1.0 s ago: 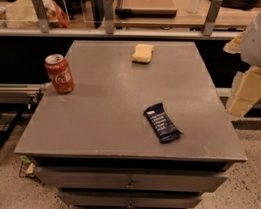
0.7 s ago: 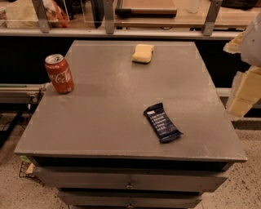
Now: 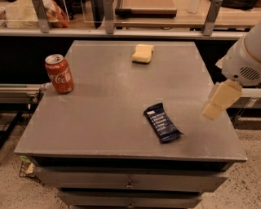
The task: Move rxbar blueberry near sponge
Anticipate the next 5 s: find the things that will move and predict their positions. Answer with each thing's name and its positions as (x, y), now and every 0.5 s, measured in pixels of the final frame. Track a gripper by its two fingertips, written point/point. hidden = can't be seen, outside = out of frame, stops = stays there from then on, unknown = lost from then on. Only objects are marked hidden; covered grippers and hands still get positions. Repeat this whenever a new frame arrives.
dark blue RXBAR snack bar: (162, 123) (162, 123) (162, 123) (162, 123) (162, 123) (164, 121) (168, 116) (171, 110) (177, 89) (177, 81) (171, 73)
robot gripper with beige fingers: (206, 120)/(217, 64) (186, 118)/(211, 75) (171, 122)/(200, 84) (159, 133)/(185, 97) (152, 134)/(175, 103) (152, 129)/(169, 107) (161, 122)/(170, 111) (163, 115)/(173, 104) (170, 94)/(179, 84) (170, 86)/(179, 76) (165, 78)/(173, 68)

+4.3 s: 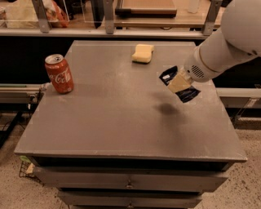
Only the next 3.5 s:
dark blue RXBAR snack bar: (179, 84) (173, 76) (168, 67) (162, 61) (161, 62) (161, 64) (160, 65) (160, 67)
robot gripper with beige fingers: (171, 89)/(181, 79) (166, 81)/(175, 71) (161, 72)/(169, 63) (156, 66)/(164, 57) (155, 66)/(163, 57) (155, 66)/(166, 56) (155, 67)/(173, 52) (155, 67)/(179, 47)

